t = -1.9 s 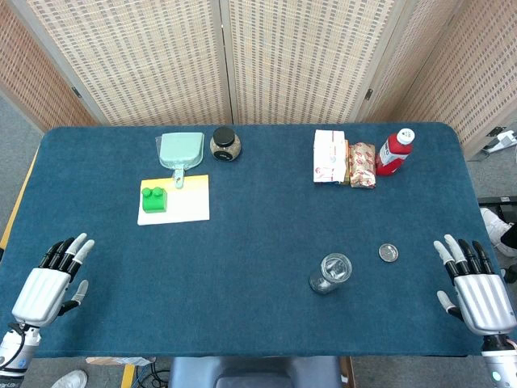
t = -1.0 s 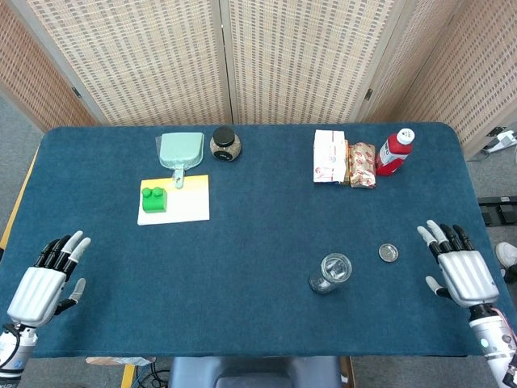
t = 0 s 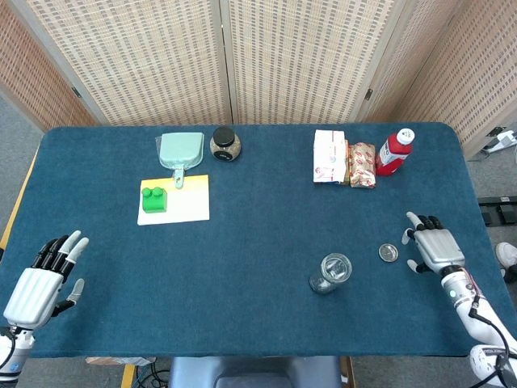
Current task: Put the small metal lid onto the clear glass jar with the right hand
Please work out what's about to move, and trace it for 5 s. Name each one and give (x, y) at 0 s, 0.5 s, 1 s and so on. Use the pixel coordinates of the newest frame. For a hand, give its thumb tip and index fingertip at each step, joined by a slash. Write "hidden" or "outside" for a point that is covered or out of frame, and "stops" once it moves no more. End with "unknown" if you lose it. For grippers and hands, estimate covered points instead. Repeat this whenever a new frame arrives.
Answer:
right robot hand: (409, 262)/(404, 242) (401, 261)/(396, 247) (394, 260)/(390, 248) (390, 258)/(388, 248) (389, 258)/(387, 249) (389, 257)/(388, 249) (390, 257)/(390, 249) (390, 257)/(389, 249) (391, 257)/(389, 249) (390, 256)/(389, 248) (387, 250)/(385, 242)

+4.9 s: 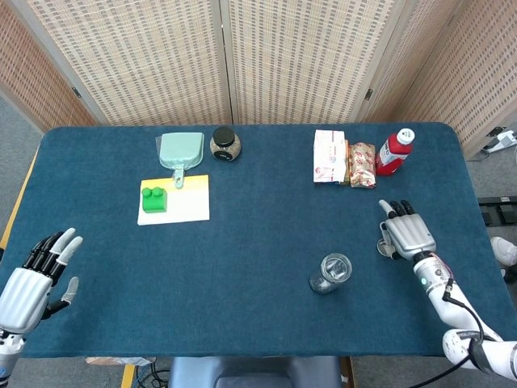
small metal lid: (386, 247) (377, 241) (346, 247) (337, 253) (331, 259) (333, 266) stops
right robot hand: (389, 251)/(387, 243) (380, 245)/(378, 236) (348, 250)/(346, 241) (340, 256)/(336, 246) (335, 263)/(329, 253) (337, 269)/(329, 258) (342, 271)/(334, 259) (343, 270)/(335, 259) (346, 270)/(332, 251) (350, 270)/(329, 239) (351, 269)/(326, 232)

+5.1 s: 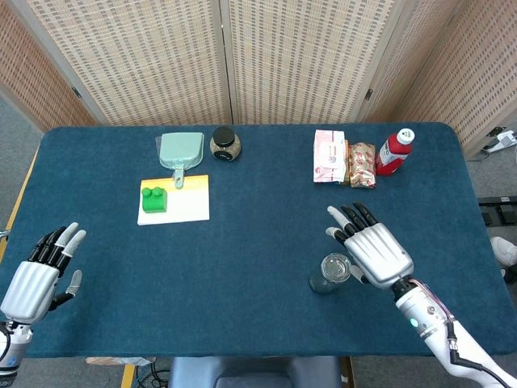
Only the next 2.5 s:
right robot hand: (352, 269)/(328, 232) (368, 298)/(342, 259) (373, 307)/(350, 268) (367, 306)/(344, 268) (362, 304)/(338, 265) (380, 294)/(357, 253)

